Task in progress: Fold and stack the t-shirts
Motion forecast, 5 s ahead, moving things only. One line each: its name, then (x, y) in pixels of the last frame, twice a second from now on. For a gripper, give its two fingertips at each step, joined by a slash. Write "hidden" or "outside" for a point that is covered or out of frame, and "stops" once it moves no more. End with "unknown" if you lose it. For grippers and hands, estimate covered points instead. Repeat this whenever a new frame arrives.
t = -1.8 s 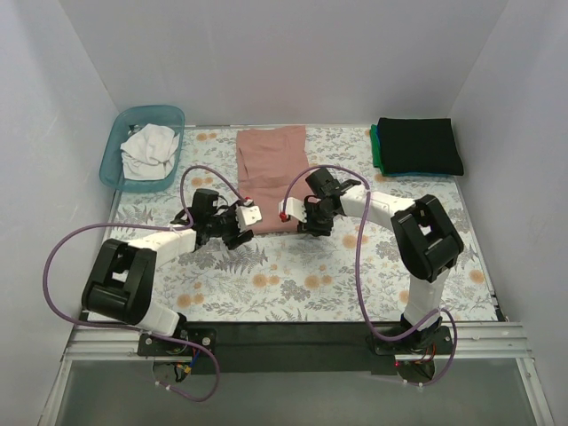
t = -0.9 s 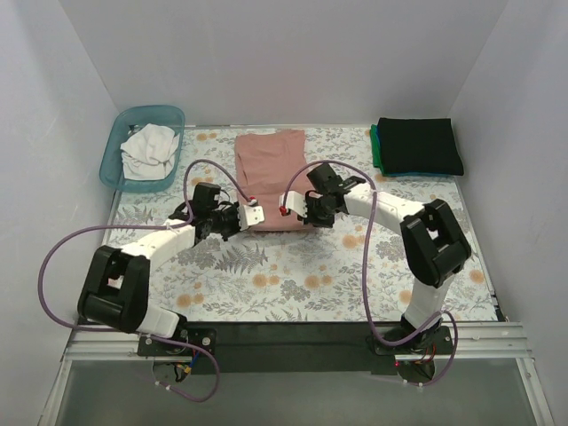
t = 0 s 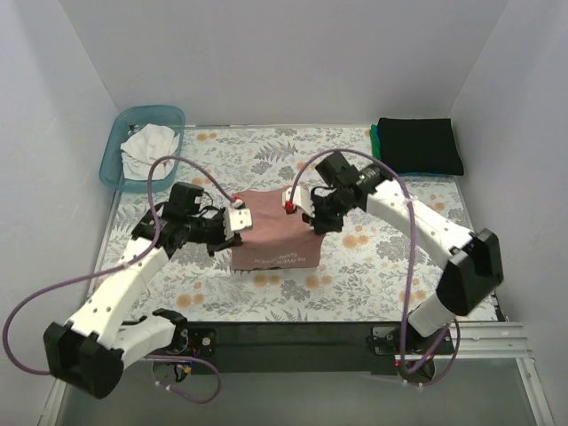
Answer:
pink printed t-shirt: (276, 229) (270, 222) (279, 265) (277, 276) (277, 278) (277, 278) (277, 278) (277, 273) (277, 268) stops
robot's left gripper: (242, 251)/(242, 251) (239, 209)/(239, 209) (242, 258)/(242, 258) (249, 244)/(255, 248) (271, 249)/(277, 255) (278, 261)/(279, 262) (280, 259)/(280, 259) (281, 245)/(281, 245) (283, 232)/(283, 232) (280, 241)/(280, 241) (274, 222)/(282, 228)
robot's right gripper: (316, 232)/(316, 232) (302, 202)/(302, 202) (311, 242)/(311, 242) (304, 231)/(305, 227) (289, 239)/(289, 238) (284, 238)/(284, 238) (280, 250)/(280, 250) (280, 252)/(280, 252) (280, 252)/(280, 252) (284, 248)/(286, 247) (304, 215)/(311, 207)

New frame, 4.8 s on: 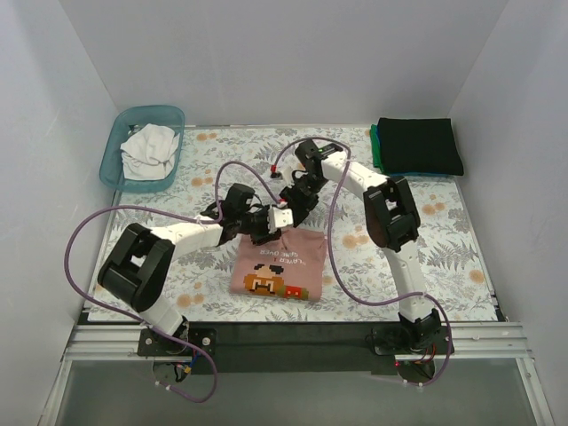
pink printed t-shirt: (279, 264) (279, 264) (279, 264) (279, 264) (282, 258) (286, 248) (287, 243) (287, 239) (288, 231) stops
robot's left gripper: (277, 237)/(281, 242) (249, 212)/(259, 209) (245, 229)/(255, 222) (248, 230)/(254, 225) (249, 225)/(249, 225) (249, 217)/(249, 217) (252, 197)/(258, 187) (265, 216)/(268, 205) (260, 198)/(263, 185) (273, 232)/(276, 219) (276, 225)/(278, 214)
robot's right gripper: (293, 226)/(298, 219) (316, 225)/(323, 219) (314, 235)/(319, 231) (318, 242)/(319, 241) (326, 235)/(326, 235) (324, 221)/(325, 221) (308, 198)/(320, 190) (293, 215)/(302, 214) (300, 202)/(311, 197) (296, 225)/(304, 230) (297, 231)/(301, 229)

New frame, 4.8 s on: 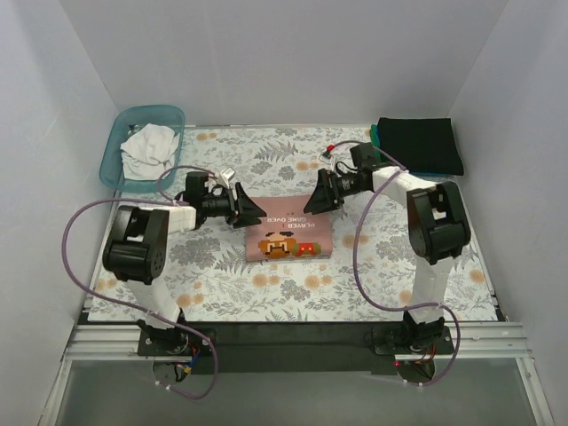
robot's left gripper: (265, 220)/(267, 206) (282, 253)/(285, 240) (267, 249)/(269, 236) (268, 222)/(273, 213) (315, 262)/(321, 265) (328, 265)/(332, 269) (334, 262)/(335, 264) (333, 261)/(333, 261) (332, 254)/(337, 258) (331, 260)/(332, 261) (331, 252)/(331, 252)
robot's right gripper: (303, 211)/(311, 213) (286, 251)/(292, 254) (301, 252)/(306, 256) (330, 239)/(339, 239) (346, 221)/(362, 222) (349, 222)/(363, 228) (347, 228)/(359, 239) (347, 228)/(358, 243) (346, 220)/(355, 238) (346, 220)/(355, 239) (335, 220)/(344, 237)

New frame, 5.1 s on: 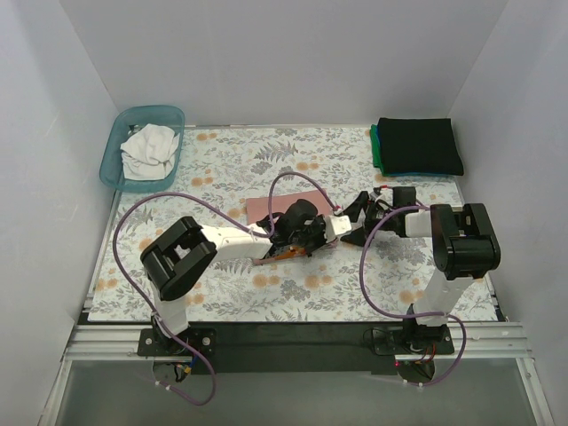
pink printed t-shirt: (289, 226) (290, 226) (290, 225) (299, 216) (326, 185) (353, 155) (371, 138) (379, 129) (381, 127) (396, 127) (409, 132)
robot's left gripper: (332, 250)/(332, 250) (334, 247)/(334, 247) (335, 246)/(335, 246) (326, 240)/(332, 242) (279, 230)/(293, 231) (270, 237)/(292, 237) (268, 238)/(290, 239) (266, 242)/(288, 243) stops
robot's right gripper: (332, 220)/(341, 237) (319, 219)/(325, 231) (315, 207)/(318, 214) (316, 199)/(316, 199) (341, 162)/(341, 162) (366, 121)/(366, 121) (377, 111)/(377, 111) (381, 100)/(382, 100) (387, 96)/(387, 96) (404, 95)/(405, 95) (423, 99)/(423, 98)

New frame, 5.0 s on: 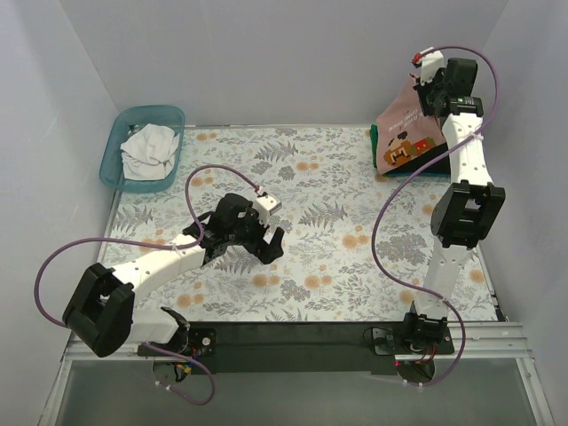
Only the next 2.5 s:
pink printed t-shirt: (409, 131) (409, 135) (413, 137) (416, 141) stops
robot's left gripper: (266, 246)/(289, 246) (264, 247)/(288, 247) (265, 245)/(290, 245) (263, 236)/(287, 232) (242, 216)/(265, 202) (220, 229)/(242, 212)
robot's right gripper: (423, 98)/(423, 98) (427, 101)/(427, 101) (434, 109)/(449, 101) (434, 103)/(464, 87) (403, 104)/(435, 90) (351, 222)/(373, 213)

